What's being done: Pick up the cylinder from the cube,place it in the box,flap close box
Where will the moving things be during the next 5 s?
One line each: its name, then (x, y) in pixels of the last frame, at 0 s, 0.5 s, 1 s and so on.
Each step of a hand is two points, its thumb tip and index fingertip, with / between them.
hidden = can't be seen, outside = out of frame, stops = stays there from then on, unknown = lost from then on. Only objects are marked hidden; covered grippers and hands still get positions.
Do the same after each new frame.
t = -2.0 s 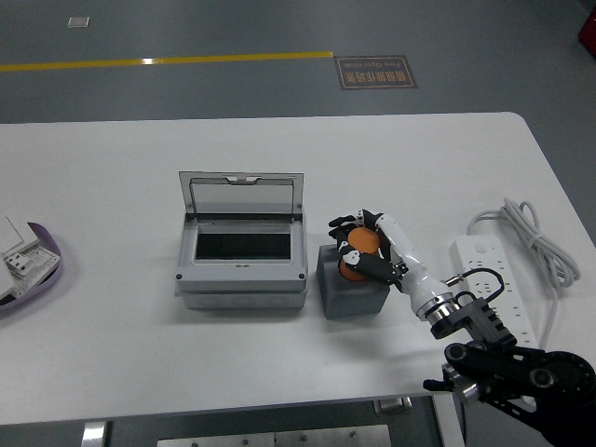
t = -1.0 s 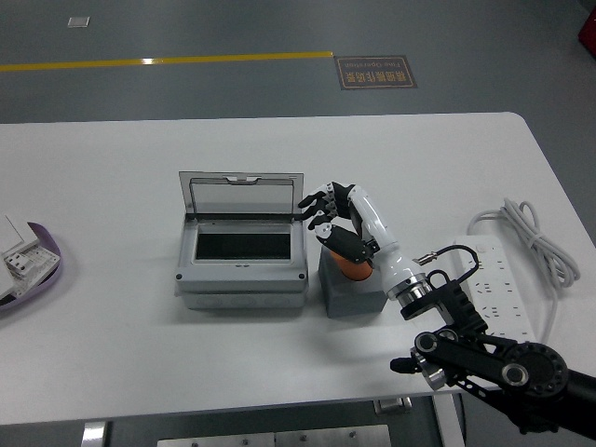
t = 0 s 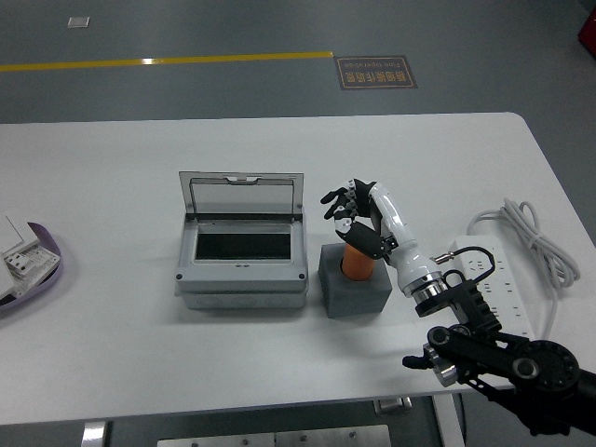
orange cylinder: (360, 251) (353, 250) (359, 253) (359, 254) (359, 255) (359, 255) (359, 255) (360, 254) (360, 252) (366, 239) (315, 213)
black and white robot hand: (336, 210)/(322, 201) (340, 212)/(326, 198) (331, 204)/(324, 183) (334, 212)/(329, 191) (328, 229)/(329, 204) (326, 236)/(329, 210) (330, 243)/(333, 218) (335, 242)/(333, 222) (340, 237)/(332, 224) (349, 225)/(339, 216) (295, 202)/(286, 190)
human hand on the left: outside outside (97, 94)/(94, 105) (192, 155)/(167, 192) (215, 172)/(182, 215) (211, 173)/(182, 225) (216, 173)/(182, 225) stops
human hand on the right: outside (86, 49)/(93, 52) (326, 81)/(331, 86) (299, 155)/(323, 185) (276, 172)/(306, 216) (276, 173)/(306, 222) stops

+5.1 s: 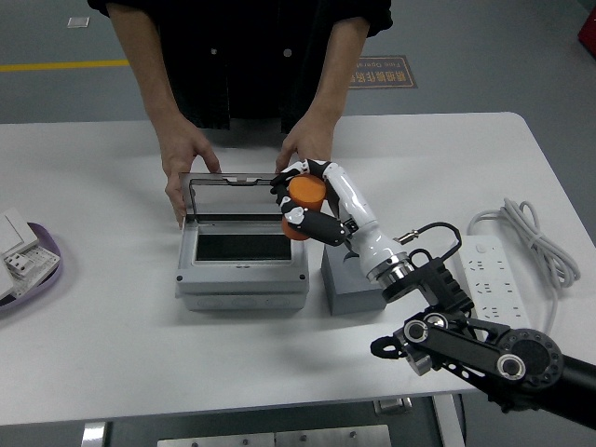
orange cylinder: (303, 208) (251, 237) (260, 239) (256, 242) (254, 251) hidden hidden hidden hidden hidden hidden
transparent hinged box lid: (243, 196) (243, 196) (243, 196) (243, 196) (243, 196) (243, 196) (243, 198) (242, 208) (242, 241) stops
black and white robot hand: (281, 197)/(272, 183) (215, 230)/(206, 225) (231, 235)/(223, 229) (227, 246)/(214, 228) (218, 248)/(209, 222) (210, 215)/(213, 174) (213, 200)/(222, 151) (217, 215)/(226, 170) (207, 247)/(212, 201) (236, 237)/(241, 208) (286, 173)/(291, 149)
human hand on the left: (217, 172)/(182, 225) (218, 172)/(182, 225) (218, 172)/(182, 225) (218, 172)/(182, 226) (217, 172)/(182, 226) (217, 173)/(182, 226) (217, 174)/(182, 226) (218, 178)/(183, 227) (190, 160)/(162, 204) (85, 56)/(70, 94) outside
human hand on the right: (278, 171)/(306, 221) (278, 172)/(306, 223) (278, 172)/(306, 222) (278, 172)/(306, 222) (279, 172)/(306, 223) (279, 172)/(306, 223) (279, 172)/(307, 223) (279, 174)/(308, 220) (271, 170)/(299, 195) (239, 120)/(251, 128) outside

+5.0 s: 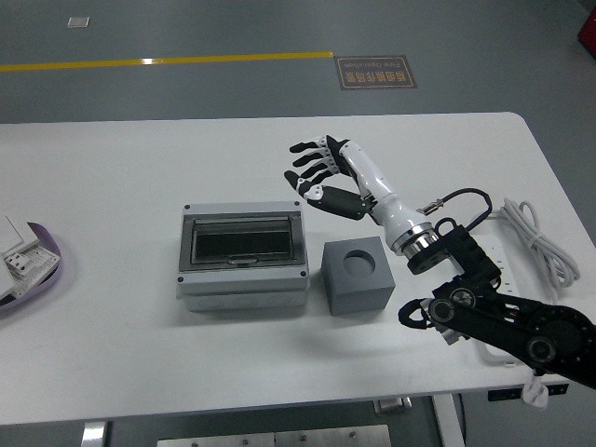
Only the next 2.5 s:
black and white robot hand: (286, 173)/(291, 149) (450, 126)/(455, 96) (477, 121)/(480, 87) (454, 129)/(454, 96) (472, 126)/(474, 93) (481, 122)/(482, 88)

